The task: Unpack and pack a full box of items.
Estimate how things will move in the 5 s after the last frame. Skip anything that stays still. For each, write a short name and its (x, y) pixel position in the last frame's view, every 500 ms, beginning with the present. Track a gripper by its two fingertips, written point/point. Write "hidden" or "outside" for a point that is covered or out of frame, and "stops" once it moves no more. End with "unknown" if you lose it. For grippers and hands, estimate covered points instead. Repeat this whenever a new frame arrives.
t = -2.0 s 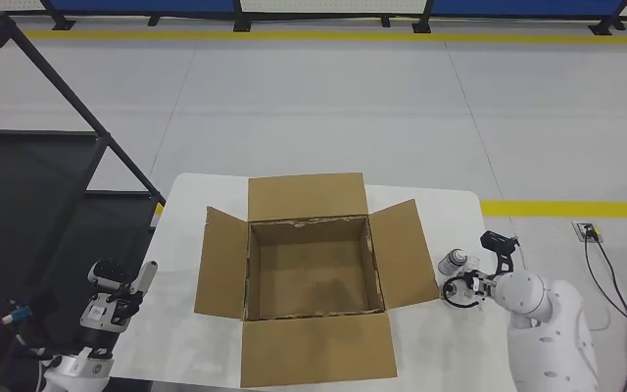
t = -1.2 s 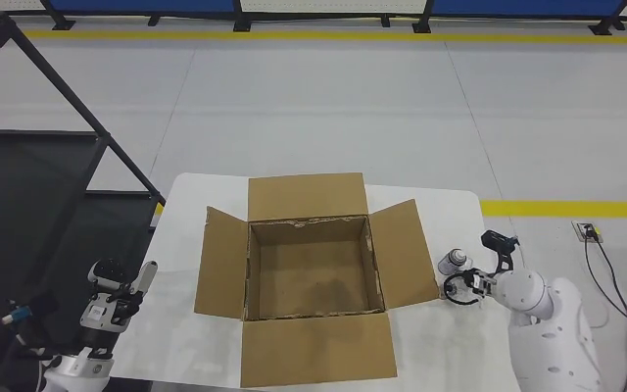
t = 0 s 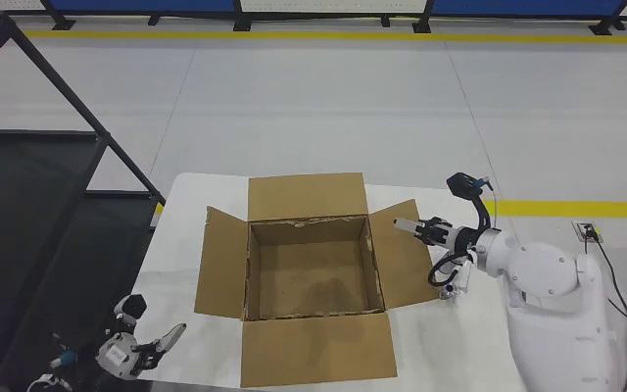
white spray bottle: (464, 274) (464, 274) (464, 274) (464, 274) (464, 274) (464, 274) (464, 274) (464, 274) (464, 274) (478, 265) (497, 253)
robot's left gripper: (133, 294)/(186, 328) (195, 304)/(241, 345) (207, 286)/(256, 317) (197, 278)/(249, 304) (148, 282)/(201, 305) (126, 273)/(178, 294) stops
robot's right gripper: (394, 221)/(431, 228) (410, 219)/(442, 226) (410, 242)/(447, 239) (407, 252)/(451, 246) (464, 264)/(519, 280) (467, 270)/(527, 291) (447, 280)/(507, 289) (451, 276)/(492, 283) (451, 279)/(476, 282) (459, 279)/(471, 281) (490, 242)/(501, 246)

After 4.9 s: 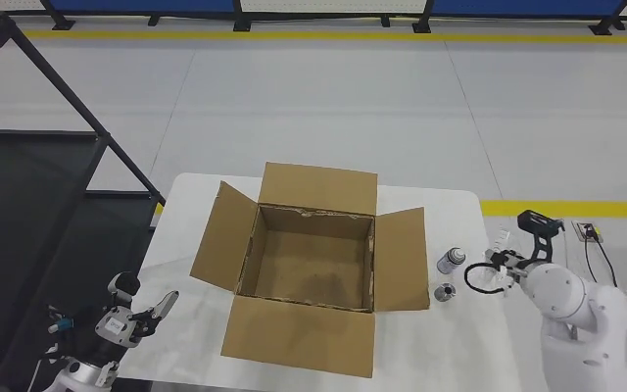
white spray bottle: (497, 253) hidden hidden hidden hidden (308, 266) stops
small metal cylinder: (446, 291) (446, 291) (446, 291) (446, 291) (446, 291) hidden (446, 291) (446, 291) (448, 281) (452, 265) (457, 249)
robot's right gripper: (490, 253)/(502, 258) (395, 245)/(407, 242) (305, 240)/(316, 235) (296, 266)/(308, 261) (268, 272)/(317, 250) (337, 251)/(402, 237) (453, 289)/(506, 294) (430, 294)/(480, 293) (430, 293)/(457, 292) (444, 285)/(454, 285) (473, 248)/(486, 249)

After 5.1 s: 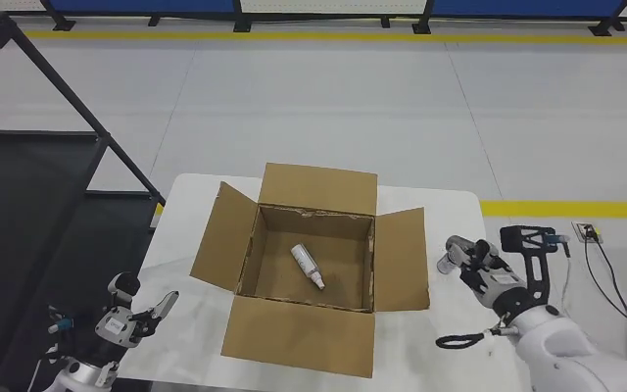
small metal cylinder: (458, 246) hidden hidden hidden hidden (323, 253) stops
aerosol can: (452, 261) (452, 261) (452, 261) (452, 261) (452, 261) (452, 261) (452, 261) (452, 261) (458, 237) (376, 260) (342, 263)
robot's right gripper: (454, 245)/(468, 245) (327, 247)/(339, 242) (318, 252)/(329, 248) (310, 256)/(333, 248) (288, 240)/(330, 228) (453, 229)/(520, 243) (442, 257)/(498, 264) (432, 253)/(473, 256) (463, 229)/(479, 233) (371, 253)/(389, 245) (317, 262)/(332, 254)

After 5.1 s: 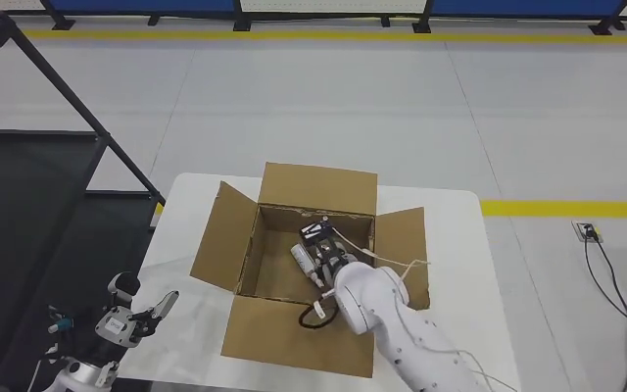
robot's left gripper: (126, 273)/(178, 294) (126, 273)/(178, 294) (116, 269)/(166, 279) (148, 252)/(201, 263) (186, 248)/(239, 272) (211, 251)/(262, 277) (215, 253)/(265, 278) (217, 254)/(267, 275) (216, 252)/(267, 272) (161, 272)/(213, 294) (201, 302)/(236, 353)
robot's right gripper: (319, 259)/(334, 252) (319, 261)/(346, 249) (304, 260)/(359, 241) (378, 259)/(417, 249) (405, 244)/(436, 247) (394, 242)/(419, 246) (333, 264)/(359, 254) (295, 271)/(331, 253) (296, 265)/(332, 247) (306, 260)/(339, 243) (354, 178)/(380, 191)

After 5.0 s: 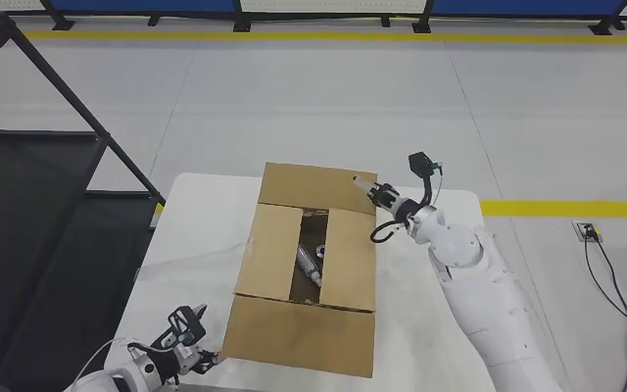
cardboard box: (308, 267) (308, 267) (309, 247) (309, 261) stops
robot's left gripper: (201, 302)/(236, 353) (209, 294)/(245, 345) (199, 266)/(244, 305) (200, 245)/(255, 269) (210, 242)/(267, 262) (203, 238)/(263, 253) (123, 266)/(179, 250) (139, 280)/(196, 268) (148, 283)/(201, 270) (164, 290)/(186, 269) (206, 290)/(205, 257)
robot's right gripper: (354, 178)/(380, 191) (354, 170)/(377, 188) (360, 169)/(370, 182) (348, 196)/(362, 200) (325, 218)/(350, 230) (311, 227)/(336, 241) (315, 235)/(338, 246) stops

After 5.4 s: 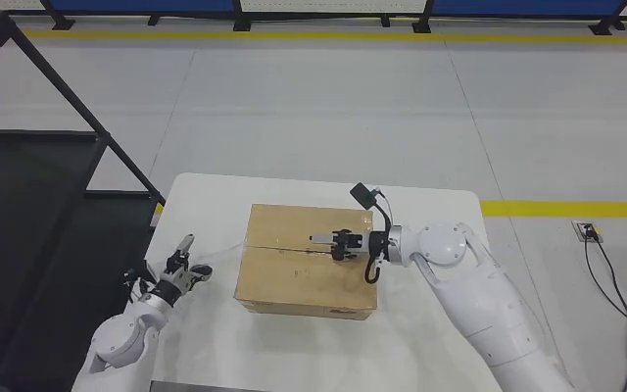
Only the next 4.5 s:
clear tape strip: (191, 262) (186, 246) (180, 232) (186, 216) (210, 209) (244, 223) (278, 237) (306, 249) stops
robot's left gripper: (206, 269)/(189, 234) (169, 246)/(144, 218) (165, 225)/(139, 204) (184, 209)/(169, 194) (228, 205)/(236, 196) (274, 212)/(304, 209) (309, 220)/(352, 225) (335, 228)/(383, 238) (345, 230)/(393, 246) (182, 211)/(184, 202)
robot's right gripper: (311, 237)/(335, 247) (313, 238)/(337, 248) (321, 238)/(343, 249) (336, 241)/(354, 252) (355, 240)/(367, 251) (387, 242)/(389, 253) (404, 246)/(402, 258) (414, 246)/(409, 260) (417, 243)/(410, 255) (392, 242)/(386, 235)

